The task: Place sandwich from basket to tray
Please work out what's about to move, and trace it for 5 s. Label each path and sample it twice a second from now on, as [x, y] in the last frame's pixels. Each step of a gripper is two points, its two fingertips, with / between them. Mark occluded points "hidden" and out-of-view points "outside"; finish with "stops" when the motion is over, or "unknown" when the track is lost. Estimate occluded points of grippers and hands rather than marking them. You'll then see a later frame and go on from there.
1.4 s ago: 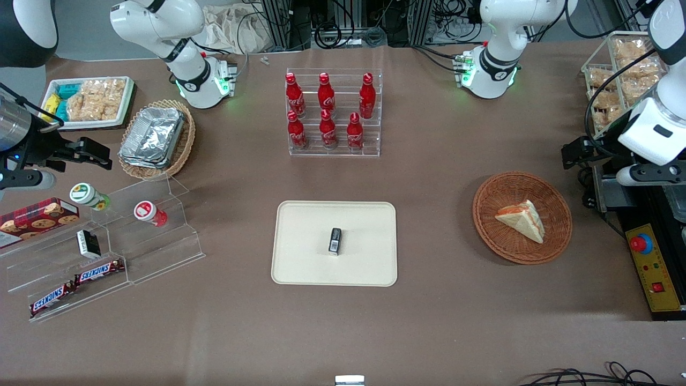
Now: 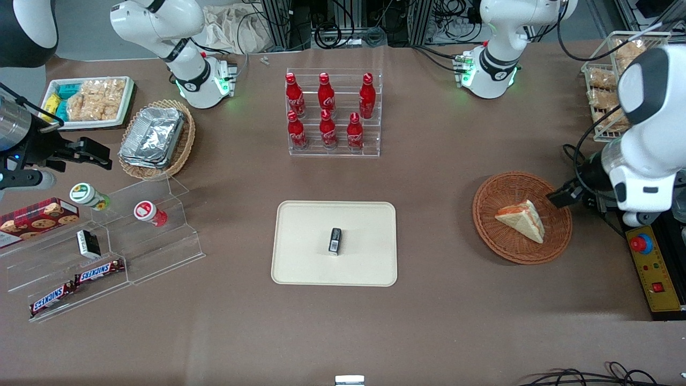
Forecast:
triangular sandwich: [522, 220] [522, 220] [522, 220] [528, 214] [538, 206] [500, 192] [436, 201] [395, 223] [382, 234] stops
gripper: [557, 205]/[581, 179] [539, 219]/[551, 192] [527, 226]/[537, 201] [525, 226]/[531, 209] [543, 213]/[548, 202] [511, 190]/[517, 186] [430, 193]/[437, 192] [388, 219]/[395, 219] [380, 232]/[386, 233] [376, 238]/[402, 240] [412, 226]/[447, 227]

